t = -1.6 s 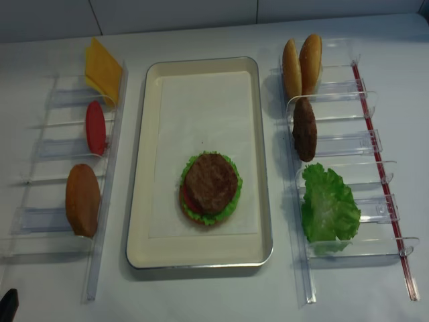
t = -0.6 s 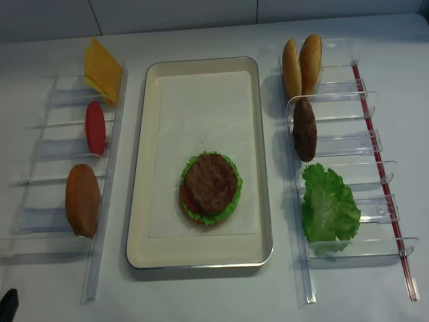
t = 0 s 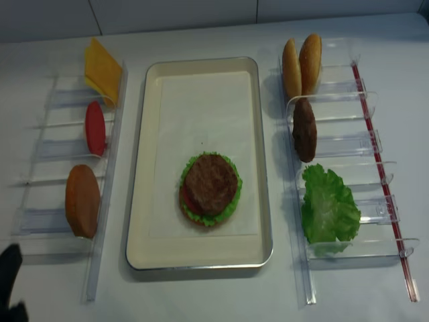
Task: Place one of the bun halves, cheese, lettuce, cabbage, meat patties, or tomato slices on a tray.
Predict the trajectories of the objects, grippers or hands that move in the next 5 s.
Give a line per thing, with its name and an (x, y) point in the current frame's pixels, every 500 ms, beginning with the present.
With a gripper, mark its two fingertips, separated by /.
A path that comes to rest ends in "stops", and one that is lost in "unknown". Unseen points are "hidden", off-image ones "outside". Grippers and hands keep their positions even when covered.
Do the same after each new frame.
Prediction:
orange cheese slice: (105, 71) (105, 71) (105, 71) (105, 71) (105, 71) (105, 71) (105, 70) (93, 45) (94, 57) (106, 101) (122, 142)
black gripper: (23, 305)/(15, 246) (58, 162)/(43, 141) (86, 47)/(68, 56) (93, 18)/(85, 35) (101, 20)/(95, 37) (109, 29)/(104, 45) (112, 29)/(102, 44) (98, 11)/(89, 16) (93, 30)/(87, 27) (98, 76)/(94, 68) (108, 119)/(105, 107)

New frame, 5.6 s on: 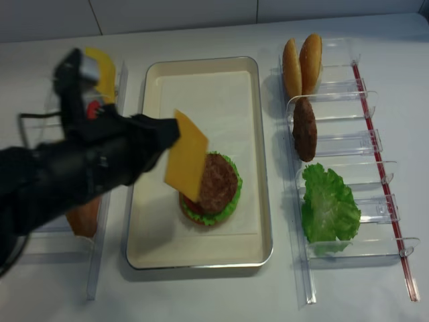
orange cheese slice: (186, 155) (209, 165) (227, 163) (223, 167) (219, 171) (215, 173) (212, 174) (209, 176) (217, 185) stops
black gripper: (178, 133)/(175, 123) (205, 141)/(202, 128) (224, 140)/(219, 126) (222, 147)/(215, 132) (220, 155)/(212, 139) (217, 161)/(207, 143) (214, 165)/(203, 145) (211, 170)/(199, 148) (212, 179)/(204, 157) (200, 176)/(192, 148) (184, 173)/(176, 135)

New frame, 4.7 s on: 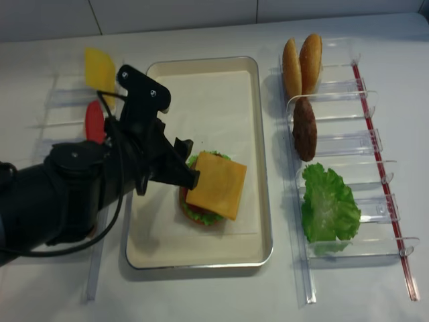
black gripper: (198, 179)/(190, 146) (176, 169)/(167, 129) (180, 155)/(170, 112) (194, 162)/(192, 115) (161, 186)/(160, 145) (109, 227)/(114, 175) (53, 259)/(41, 219) (12, 285)/(0, 279) (25, 300)/(0, 295) (25, 296)/(0, 292) (25, 295)/(0, 292)

